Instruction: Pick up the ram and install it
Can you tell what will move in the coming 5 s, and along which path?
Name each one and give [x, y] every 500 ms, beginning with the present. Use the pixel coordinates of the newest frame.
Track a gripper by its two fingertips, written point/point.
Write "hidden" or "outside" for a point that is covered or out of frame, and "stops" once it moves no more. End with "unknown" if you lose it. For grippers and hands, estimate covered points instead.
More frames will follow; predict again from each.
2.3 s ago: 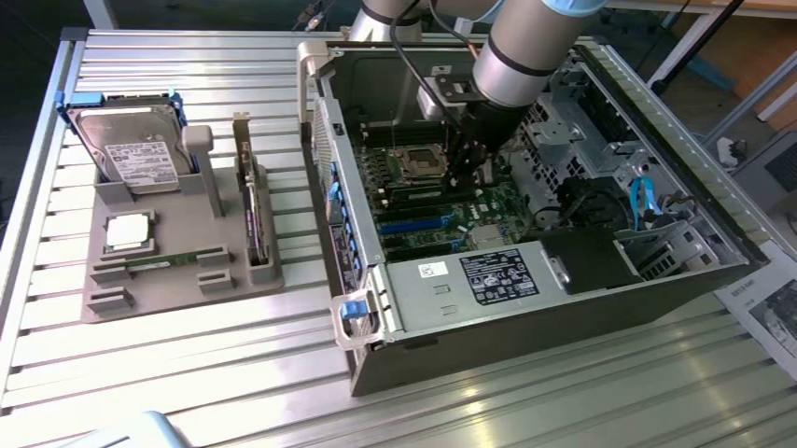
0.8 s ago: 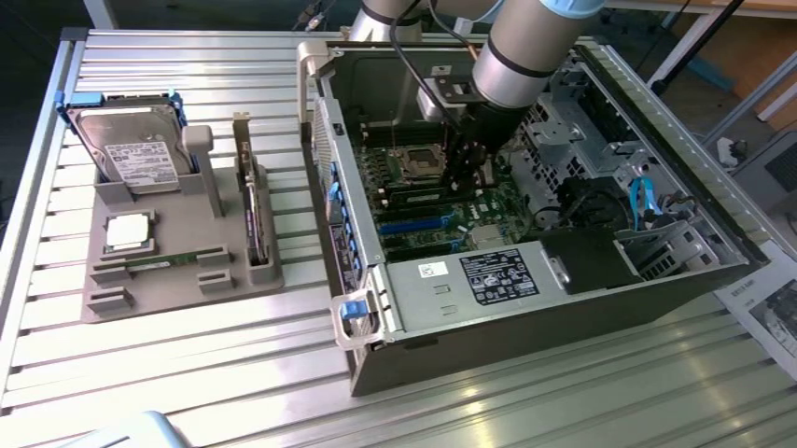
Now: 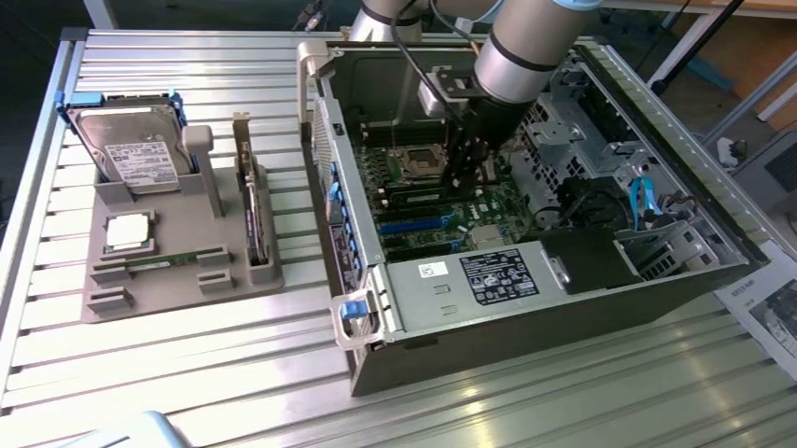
black robot gripper: [456, 188]/[452, 178] [458, 181]/[455, 171] [464, 168]/[461, 159] [469, 158]/[466, 148] [475, 146]/[471, 138] [478, 139]/[473, 132] stops

